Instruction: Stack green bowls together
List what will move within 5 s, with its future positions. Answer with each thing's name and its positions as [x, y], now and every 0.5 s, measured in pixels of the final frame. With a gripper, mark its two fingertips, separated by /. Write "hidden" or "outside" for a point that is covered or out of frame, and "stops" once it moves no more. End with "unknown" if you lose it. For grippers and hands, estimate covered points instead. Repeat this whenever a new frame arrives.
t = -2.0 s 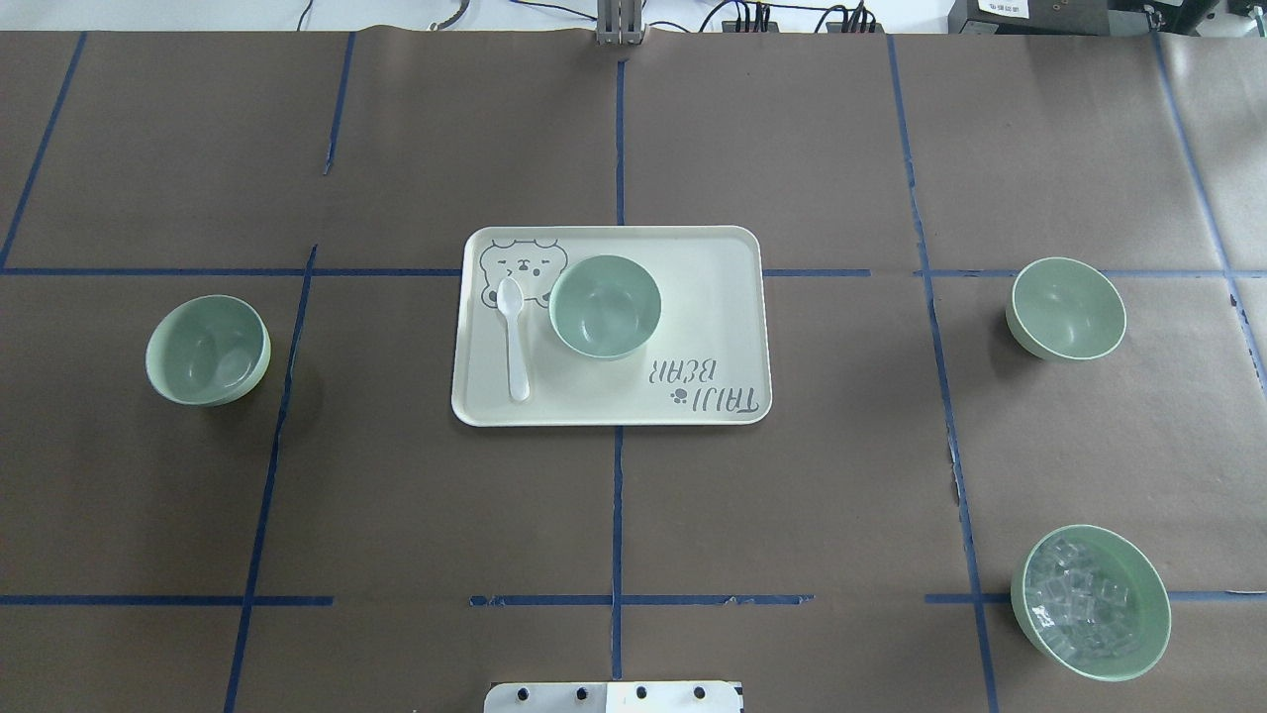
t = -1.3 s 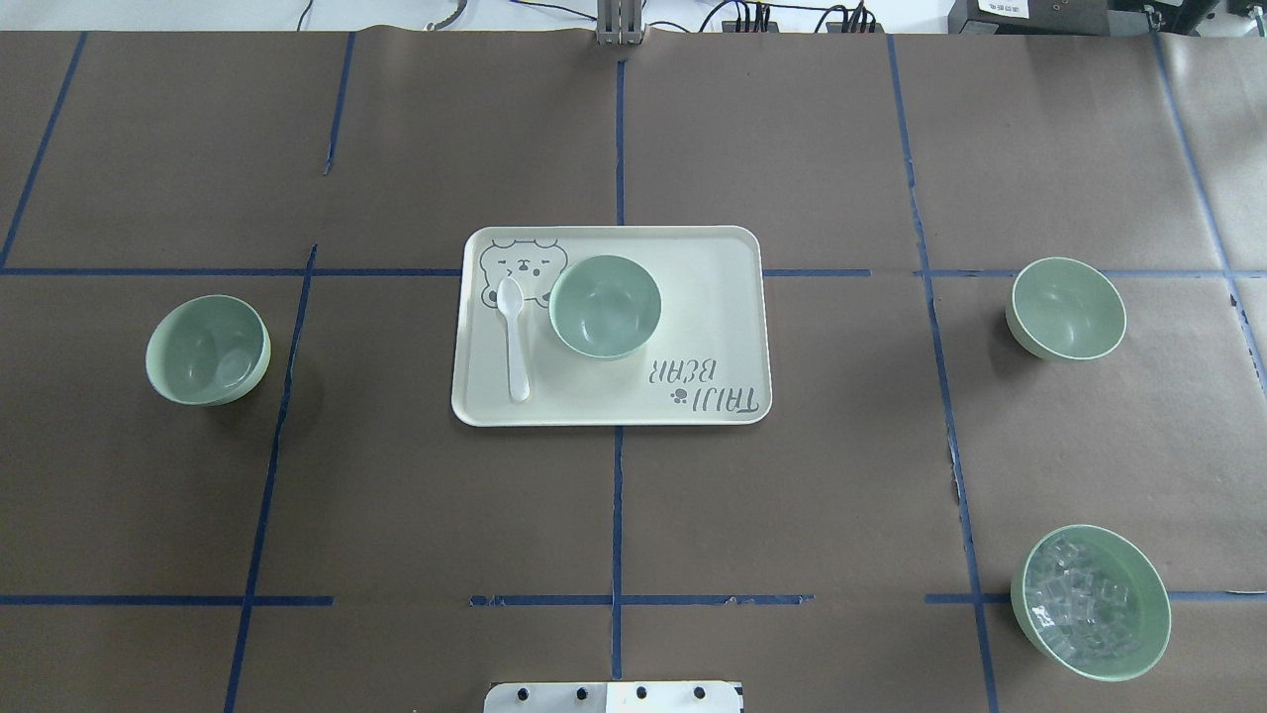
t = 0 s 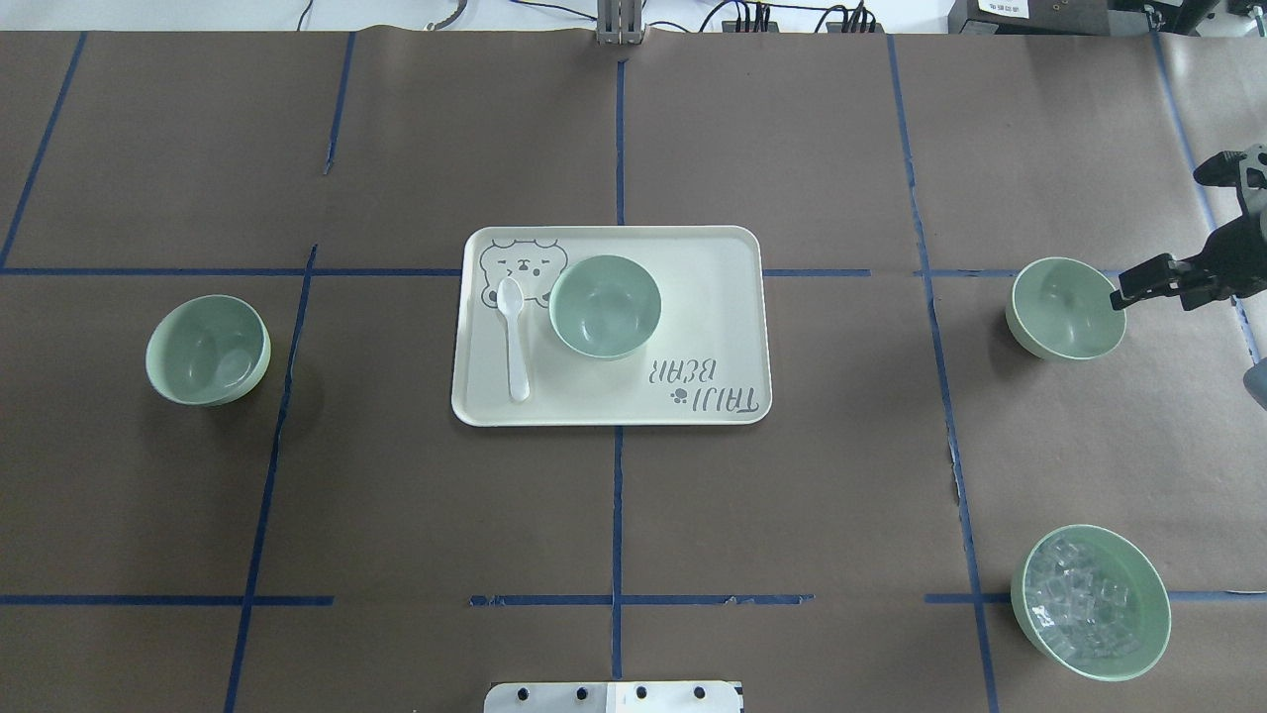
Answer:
empty green bowl: [1067, 309] [1067, 309] [1067, 309] [909, 300] [750, 292] [632, 289] [600, 281] [602, 299] stops
robot's left gripper: outside outside outside outside outside outside outside outside outside [78, 310]/[147, 316] [124, 347]/[188, 352]
robot's right gripper: [1117, 304]/[1183, 304] [1090, 309]/[1151, 309] [1096, 312]/[1117, 313] [1038, 284]/[1040, 285] [811, 299]/[814, 300] [682, 311]/[685, 313] [655, 304]/[658, 305] [653, 311]/[658, 313] [634, 295]/[683, 315] [723, 226]/[792, 261] [868, 219]/[936, 248]

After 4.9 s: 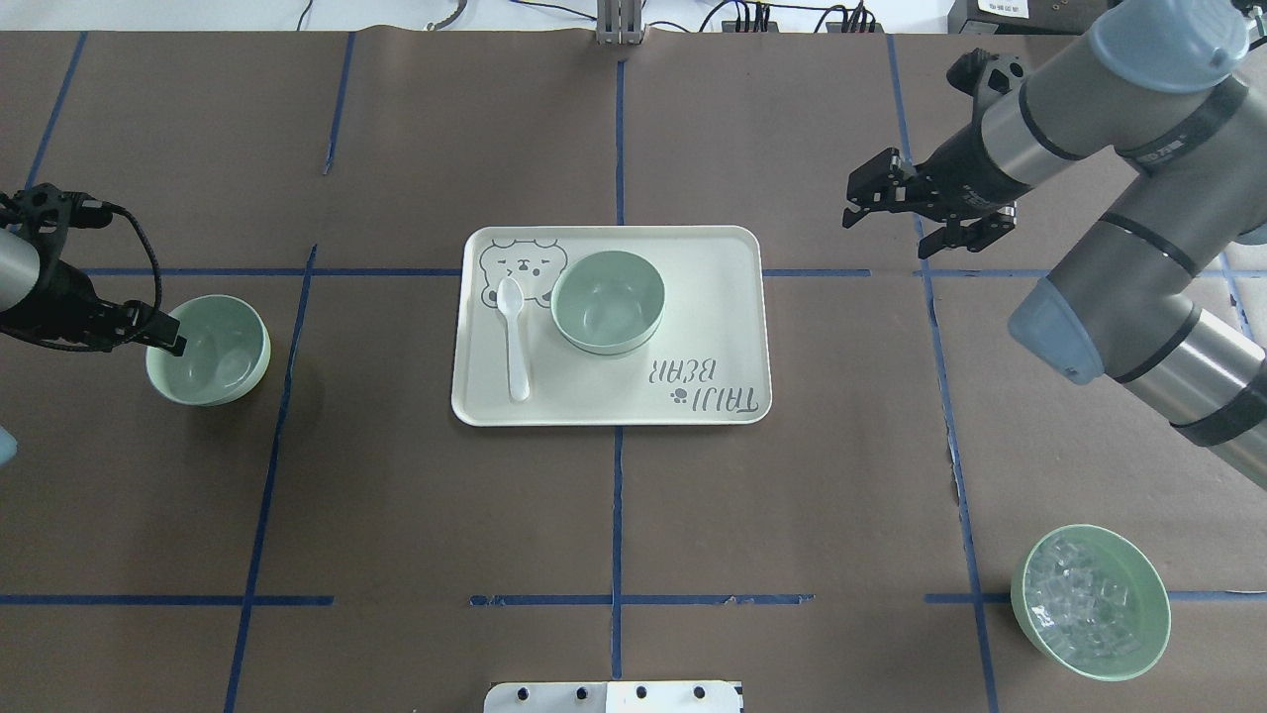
empty green bowl: [208, 351] [208, 351] [245, 328] [409, 302] [578, 289] [602, 290] stops
robot's left gripper: [119, 344]/[187, 349] [143, 350]/[194, 353] [190, 342]/[193, 342] [368, 273]/[372, 272] [529, 311]/[532, 310] [548, 309]/[551, 309] [551, 302]/[555, 301] [556, 304]/[561, 303] [478, 282]/[538, 274] [207, 225]/[275, 239] outside
robot's right gripper: [841, 222]/[910, 251] [904, 215]/[972, 244] [943, 220]/[1011, 248] [989, 241]/[1057, 262] [1014, 257]/[1083, 269] [1015, 257]/[1084, 269] [1016, 258]/[1085, 269] [1015, 258]/[1084, 270] [1019, 252]/[1088, 264] [1138, 238]/[1211, 242] outside

